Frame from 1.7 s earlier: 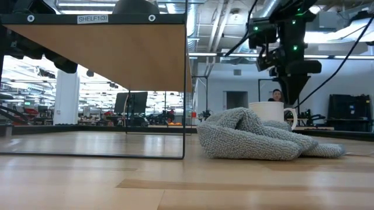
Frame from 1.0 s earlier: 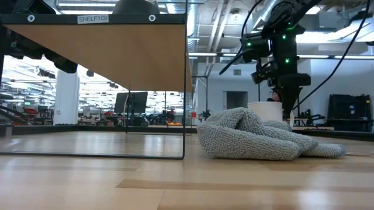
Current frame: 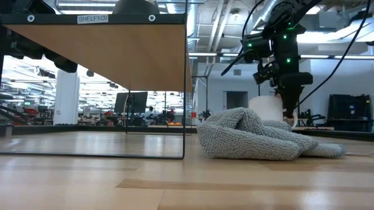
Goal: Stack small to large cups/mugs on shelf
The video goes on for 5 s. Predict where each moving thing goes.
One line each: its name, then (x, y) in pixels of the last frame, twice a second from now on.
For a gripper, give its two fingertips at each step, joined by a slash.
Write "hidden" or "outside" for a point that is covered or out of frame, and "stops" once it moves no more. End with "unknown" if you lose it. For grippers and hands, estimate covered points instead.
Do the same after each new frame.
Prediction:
white mug: (268, 116) (269, 116) (269, 116) (269, 119) (268, 120) (266, 120) (264, 118) (265, 115) (261, 104) (255, 71) (254, 20)
robot's right gripper: (289, 114)/(288, 113) (291, 114)/(289, 113) (291, 114)/(289, 114) (291, 114)/(289, 113) (291, 114)/(289, 113) (288, 114)/(283, 113) (284, 113)/(282, 113) (286, 113)/(283, 113) (280, 99)/(279, 99) (278, 69)/(276, 69) (275, 28)/(274, 30)

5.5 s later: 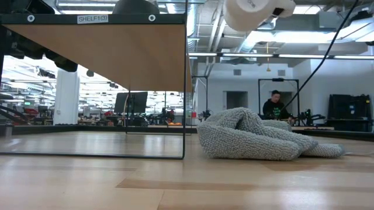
white mug: (252, 6) hidden hidden hidden hidden (151, 2) (153, 3) (154, 4) (154, 5) (152, 5) (149, 5)
robot's right gripper: (276, 15)/(275, 15) outside outside outside outside outside outside outside (194, 5)/(194, 4) (187, 20)/(187, 19) (187, 13)/(188, 8)

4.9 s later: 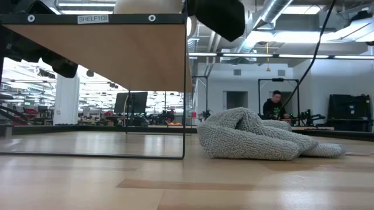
white mug: (150, 5) (148, 5) (146, 4) (145, 4) (141, 4) (133, 4) (129, 4) (126, 4) (124, 4) stops
robot's right gripper: (187, 15)/(187, 11) (187, 13)/(188, 7) (186, 13)/(187, 7) (185, 16)/(186, 3) outside outside outside outside outside outside outside

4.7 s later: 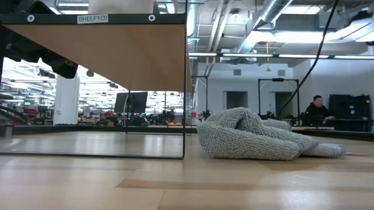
robot's left gripper: (83, 45)/(73, 37) (83, 45)/(73, 37) (83, 45)/(73, 37) (83, 45)/(73, 37) (83, 45)/(73, 37) (83, 45)/(73, 37) (83, 45)/(74, 37) (83, 45)/(74, 37) (83, 45)/(73, 37) (72, 32)/(59, 22) (74, 21)/(60, 13)
robot's right gripper: outside outside outside outside outside (184, 17)/(187, 11) (181, 27)/(183, 21) (177, 21)/(180, 16) (213, 31)/(215, 26) outside (244, 29)/(247, 28)

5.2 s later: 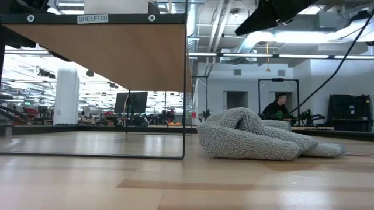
robot's left gripper: (74, 21)/(61, 13) (76, 21)/(63, 13) (81, 24)/(70, 17) (88, 32)/(79, 26) (91, 41)/(83, 35) (89, 40)/(81, 34) (90, 40)/(81, 34) (90, 41)/(82, 35) (92, 43)/(83, 38) (90, 34)/(81, 28) (104, 49)/(100, 44)
robot's right gripper: (236, 33)/(238, 33) (244, 44)/(245, 46) (250, 45)/(250, 49) (254, 49)/(253, 53) (258, 56)/(257, 59) (271, 51)/(270, 55) (283, 54)/(282, 57) (286, 58)/(285, 61) stops

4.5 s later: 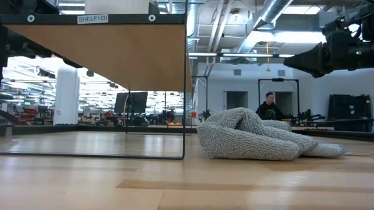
robot's left gripper: (90, 34)/(81, 28) (104, 49)/(100, 44) (106, 56)/(104, 51) stops

